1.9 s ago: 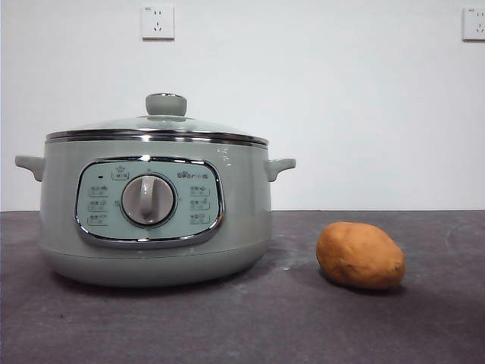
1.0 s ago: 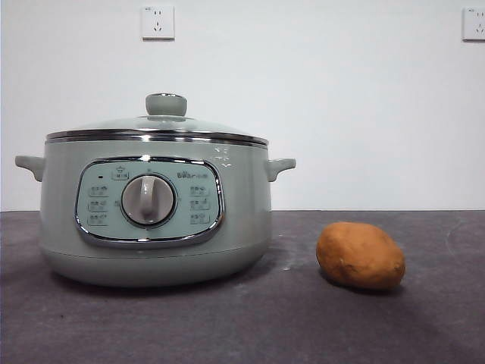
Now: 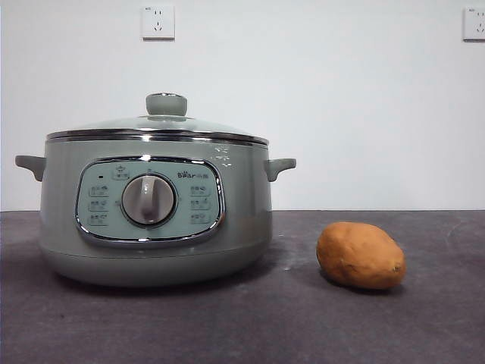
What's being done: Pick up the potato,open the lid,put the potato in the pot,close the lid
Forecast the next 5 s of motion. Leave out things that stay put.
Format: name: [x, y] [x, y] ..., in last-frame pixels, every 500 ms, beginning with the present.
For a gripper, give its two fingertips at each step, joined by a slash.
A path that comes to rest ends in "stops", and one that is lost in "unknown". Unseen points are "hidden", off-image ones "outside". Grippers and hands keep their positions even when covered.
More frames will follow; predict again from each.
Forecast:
orange potato: [361, 256] [361, 256] [361, 256] [361, 256] [424, 160] [463, 115] [467, 114] [426, 96] [323, 51] [214, 106] hidden
left gripper: outside outside outside outside [53, 5]/[87, 0] [137, 61]/[180, 41] [148, 111]/[190, 102] [151, 111]/[189, 105] outside outside outside
right gripper: outside [362, 48]/[436, 95] [309, 199]/[386, 211] [320, 256]/[378, 247] [375, 165]/[443, 154] [417, 122]/[483, 116] [421, 120]/[483, 114] [381, 98]/[453, 97] [285, 42]/[347, 56] [181, 99]/[231, 104] [149, 173]/[192, 173]

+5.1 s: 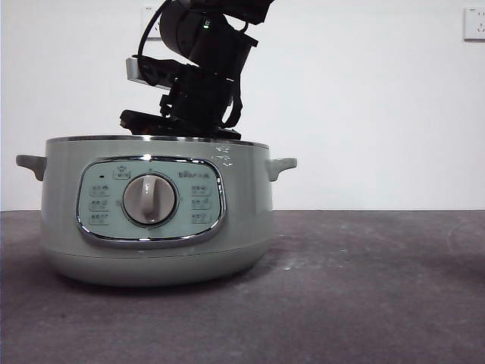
glass pot lid with knob: hidden hidden [100, 20] [155, 74] [161, 117] [159, 125] stops
left gripper: outside outside outside [152, 45]/[192, 45] [158, 94]/[196, 95] [153, 108]/[190, 106] [152, 105]/[191, 102] [149, 87]/[196, 80] outside outside outside
right gripper: [149, 190]/[191, 190] [174, 123]/[236, 130] [238, 1]/[305, 20] outside outside outside outside outside outside outside outside

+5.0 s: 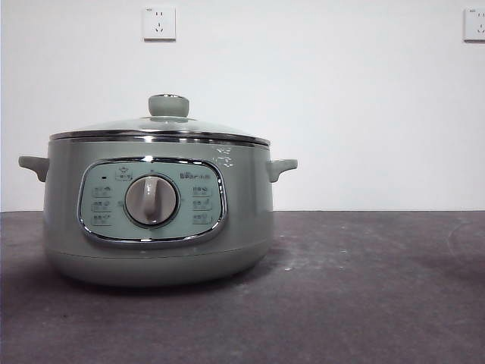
left gripper: outside [38, 13]/[42, 4] [34, 35]/[41, 25] outside outside outside outside outside outside outside outside
right gripper: outside [424, 60]/[432, 71] [425, 58]/[433, 69] [425, 58]/[433, 70] [425, 58]/[433, 70] [433, 53]/[440, 63] outside outside outside outside outside

